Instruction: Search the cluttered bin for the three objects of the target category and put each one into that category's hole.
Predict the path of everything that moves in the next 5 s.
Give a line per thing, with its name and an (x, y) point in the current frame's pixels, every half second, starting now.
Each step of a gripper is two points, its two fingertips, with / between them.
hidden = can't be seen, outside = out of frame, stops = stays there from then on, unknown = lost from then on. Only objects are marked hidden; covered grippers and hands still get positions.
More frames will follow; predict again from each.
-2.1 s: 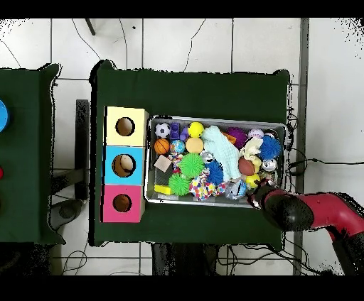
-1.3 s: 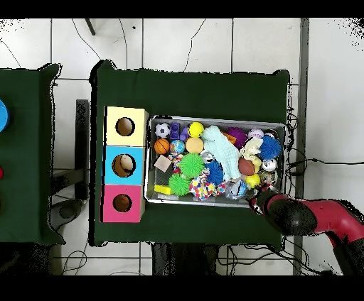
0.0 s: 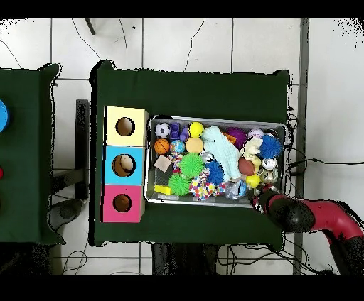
yellow rubber duck: (255, 163) (255, 162) (255, 157) (257, 154) (260, 154) (260, 154) (259, 153) hidden hidden hidden hidden
yellow ball: (253, 181) (252, 180) (252, 174) (251, 167) (250, 163) (251, 163) (252, 164) hidden hidden (255, 173) (254, 173)
brown toy football: (246, 167) (246, 167) (244, 166) (242, 163) (239, 159) (237, 156) (239, 156) (240, 157) (241, 158) stops
cream cloth: (251, 149) (251, 149) (250, 143) (249, 140) (248, 138) (249, 138) (251, 138) (252, 140) (253, 142) stops
clear plastic bottle: (236, 189) (236, 189) (236, 189) (238, 189) (242, 190) (245, 191) stops
gripper: (250, 195)/(256, 187) (249, 194)/(256, 186) (251, 182)/(258, 175) (249, 169)/(257, 163) (244, 161)/(252, 154) (243, 156)/(251, 149) (240, 155)/(246, 147) (241, 157)/(247, 148) (246, 161)/(251, 152) (254, 160)/(260, 152) (261, 161)/(267, 152)

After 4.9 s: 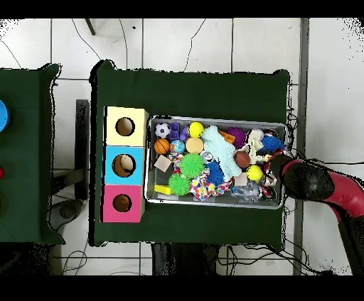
gripper: (260, 160)/(266, 151) (261, 161)/(268, 153) (260, 162)/(267, 154) (261, 159)/(262, 158) (257, 160)/(257, 159) (258, 161)/(258, 161) (253, 162)/(254, 162) (237, 157)/(237, 157) (227, 154)/(227, 154) (225, 150)/(225, 150) (210, 149)/(211, 148)

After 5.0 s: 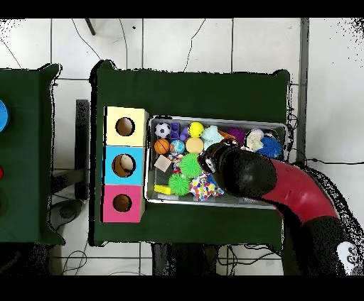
gripper: (211, 149)/(211, 148) (184, 145)/(185, 145) (167, 155)/(167, 155) (144, 163)/(144, 162) (115, 170)/(115, 170) (127, 157)/(128, 157) (136, 156)/(137, 156) (130, 158)/(130, 158) (125, 160)/(126, 159) (125, 160)/(125, 160) (124, 168)/(124, 168)

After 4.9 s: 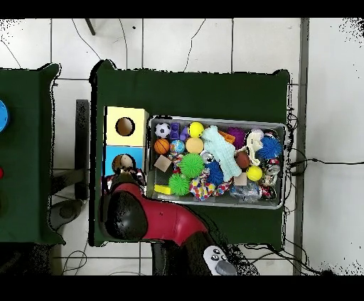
gripper: (125, 167)/(125, 167) (118, 173)/(118, 173) (118, 181)/(118, 181) (120, 190)/(120, 190) (117, 190)/(117, 190) (108, 185)/(108, 185) (103, 184)/(103, 184) (102, 186)/(103, 186) (103, 188)/(103, 188) (107, 191)/(107, 191) (102, 194)/(113, 191)

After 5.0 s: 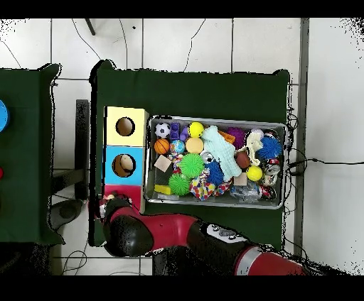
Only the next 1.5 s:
gripper: (103, 194)/(113, 191) (102, 193)/(114, 190) (103, 191)/(115, 188) (114, 189)/(125, 186)

